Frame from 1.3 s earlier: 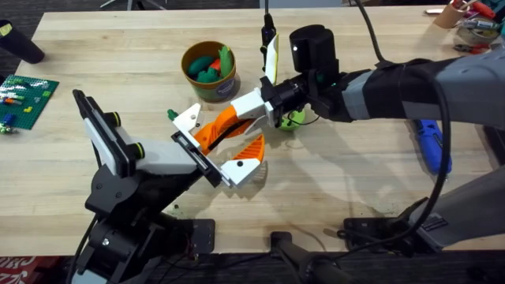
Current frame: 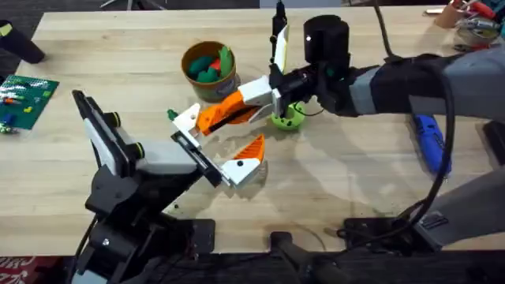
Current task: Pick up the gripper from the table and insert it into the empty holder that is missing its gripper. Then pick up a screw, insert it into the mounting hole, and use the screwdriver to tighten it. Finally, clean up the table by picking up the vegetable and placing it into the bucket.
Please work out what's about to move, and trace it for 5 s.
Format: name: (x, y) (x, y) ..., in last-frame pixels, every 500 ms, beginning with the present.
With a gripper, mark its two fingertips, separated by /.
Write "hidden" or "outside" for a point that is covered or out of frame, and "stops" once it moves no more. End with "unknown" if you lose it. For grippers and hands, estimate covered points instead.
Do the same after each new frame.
orange gripper finger: (209, 117) (207, 116) (205, 115) (207, 116) (210, 117) (211, 118) (211, 118) (214, 120) (218, 123) (226, 127) (226, 127)
left gripper: (230, 103)/(263, 133) (227, 101)/(260, 131) (224, 99)/(258, 128) (226, 101)/(260, 130) (230, 103)/(263, 134) (232, 105)/(264, 136) (234, 106)/(264, 137) (236, 107)/(266, 140) (241, 111)/(269, 146) (250, 119)/(275, 158) (250, 119)/(275, 158)
right gripper: (200, 131)/(207, 134) (196, 131)/(202, 134) (191, 131)/(196, 133) (192, 132)/(197, 134) (193, 133)/(199, 135) (194, 133)/(200, 135) (195, 133)/(200, 136) (197, 134)/(203, 137) (199, 134)/(207, 138) (200, 128)/(215, 140) (216, 105)/(222, 128)

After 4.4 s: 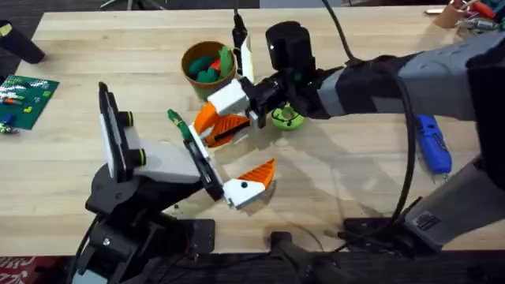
orange gripper finger: (226, 127) (226, 127) (221, 124) (214, 119) (214, 119) (213, 119) (212, 119) (211, 118) (210, 118) (208, 117) (206, 116)
left gripper: (250, 119)/(275, 159) (250, 119)/(275, 158) (244, 114)/(271, 151) (236, 108)/(267, 140) (236, 108)/(267, 140) (236, 107)/(266, 139) (235, 106)/(266, 139) (234, 106)/(265, 138) (231, 104)/(264, 135) (228, 102)/(262, 132) (225, 100)/(260, 129)
right gripper: (197, 133)/(213, 142) (213, 110)/(220, 130) (222, 97)/(225, 123) (222, 99)/(225, 123) (214, 111)/(220, 126) (202, 127)/(211, 131) (199, 129)/(206, 133) (196, 132)/(202, 135) (195, 130)/(200, 133) (193, 129)/(199, 132) (191, 128)/(197, 131)

